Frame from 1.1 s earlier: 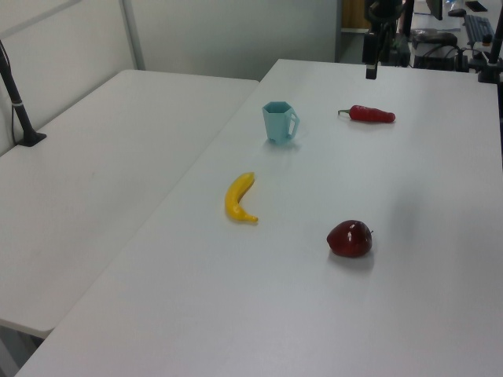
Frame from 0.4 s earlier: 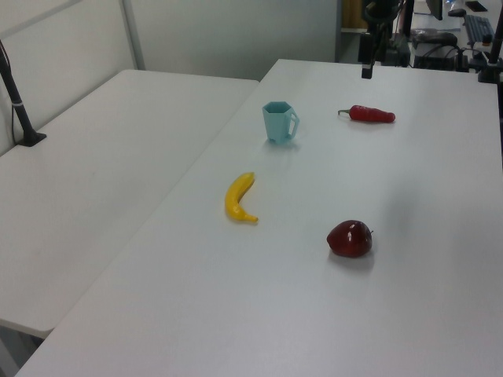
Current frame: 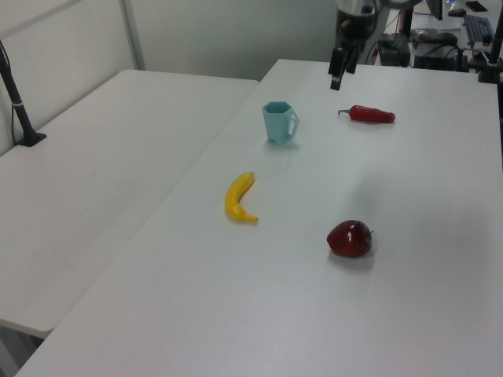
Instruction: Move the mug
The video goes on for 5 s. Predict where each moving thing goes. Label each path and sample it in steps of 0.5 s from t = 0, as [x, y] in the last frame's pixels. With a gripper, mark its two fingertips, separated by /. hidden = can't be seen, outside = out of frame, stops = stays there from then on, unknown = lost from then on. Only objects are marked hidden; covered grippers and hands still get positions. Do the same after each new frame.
light blue hexagonal mug: [280, 122] [280, 122] [280, 122] [280, 122] [279, 122] [278, 114] [295, 104] [332, 139] [342, 158] [352, 162] [353, 162]
gripper: [348, 74]/[334, 89] [325, 87]/[309, 100] [315, 107]/[299, 120] [302, 124]/[290, 135] [296, 128]/[292, 131] [295, 122]/[291, 126] [313, 108]/[309, 111] [353, 142]/[351, 147] [364, 160]/[362, 165] [378, 157]/[373, 170] [381, 113]/[374, 134]

